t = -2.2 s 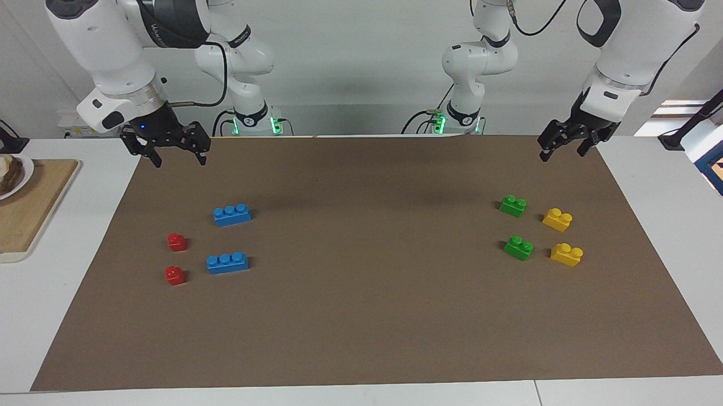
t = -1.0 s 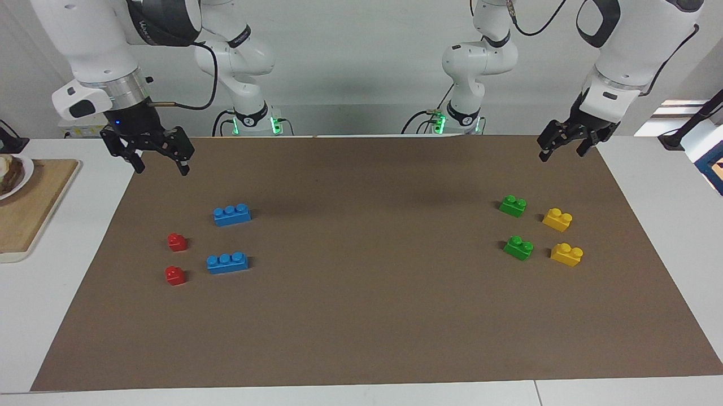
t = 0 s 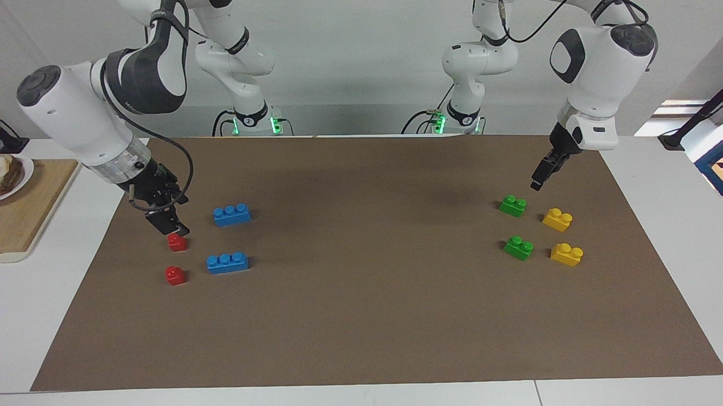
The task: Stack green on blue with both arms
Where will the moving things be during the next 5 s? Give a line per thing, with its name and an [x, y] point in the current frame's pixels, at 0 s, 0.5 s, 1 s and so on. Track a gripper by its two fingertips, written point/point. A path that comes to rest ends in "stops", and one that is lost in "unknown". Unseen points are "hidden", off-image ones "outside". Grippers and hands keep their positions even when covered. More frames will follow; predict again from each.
long blue brick: [227, 263] [227, 263] [227, 263] [227, 263] [227, 263] [227, 263] [227, 263] [227, 263] [228, 265] [263, 267] [328, 262]
green brick: [519, 248] [519, 248] [519, 248] [519, 248] [519, 247] [519, 246] [520, 247] [506, 243] [486, 230] [474, 220] [459, 217]
robot's left gripper: [536, 189]/[554, 171] [528, 222]/[539, 201] [522, 246]/[532, 224] [518, 261]/[528, 239] [517, 261]/[527, 239] [517, 258]/[522, 245] [520, 259]/[523, 251] [507, 258]/[508, 248] [489, 241]/[487, 230] [478, 231]/[476, 220] [472, 230]/[470, 218]
robot's right gripper: [185, 204]/[186, 233] [190, 221]/[185, 253] [199, 231]/[197, 262] [208, 241]/[208, 271] [211, 253]/[210, 283] [218, 257]/[218, 286] [215, 256]/[215, 286] [216, 256]/[217, 284] [218, 265]/[218, 278] [230, 268]/[231, 278] [326, 259]/[326, 270]

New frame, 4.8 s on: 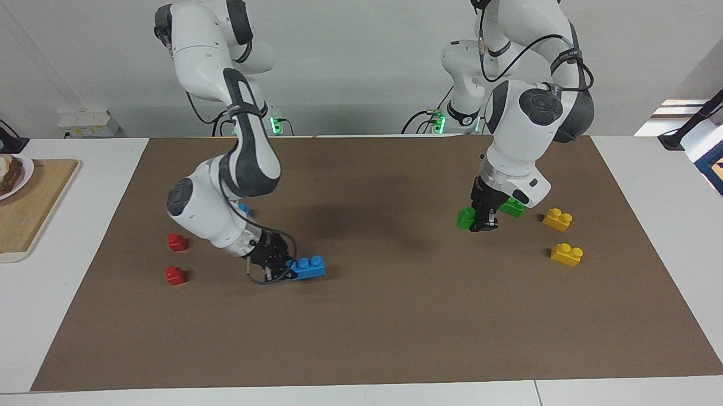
long blue brick: [306, 267] [361, 255] stops
green brick: [471, 219] [440, 213] [404, 215] [384, 229] [378, 236] [375, 241] [374, 244] stops
robot's left gripper: [475, 230]/[473, 219] [446, 225]/[443, 214] [408, 226]/[407, 215] [387, 241]/[386, 231] [382, 248]/[381, 238] [378, 251]/[377, 241] [377, 254]/[376, 244] [377, 257]/[376, 247] [376, 258]/[376, 249] [380, 264]/[380, 248] [391, 265]/[390, 240]
robot's right gripper: [292, 266]/[293, 277] [351, 252]/[352, 263] [358, 249]/[358, 260] stops

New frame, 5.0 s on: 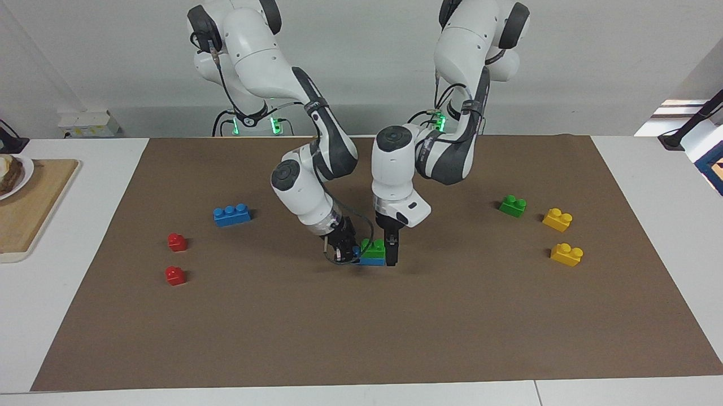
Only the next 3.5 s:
robot's left gripper: [392, 265]/[390, 240] [439, 258]/[436, 231] [494, 245]/[497, 217] [549, 224]/[568, 201] [559, 194]/[592, 183] [546, 165]/[582, 159] stops
robot's right gripper: [358, 252]/[357, 262] [358, 252]/[357, 262] [352, 252]/[351, 266] [320, 251]/[315, 280] [244, 242]/[246, 269] [183, 197]/[210, 207] [167, 154]/[206, 154] [161, 156]/[201, 156]

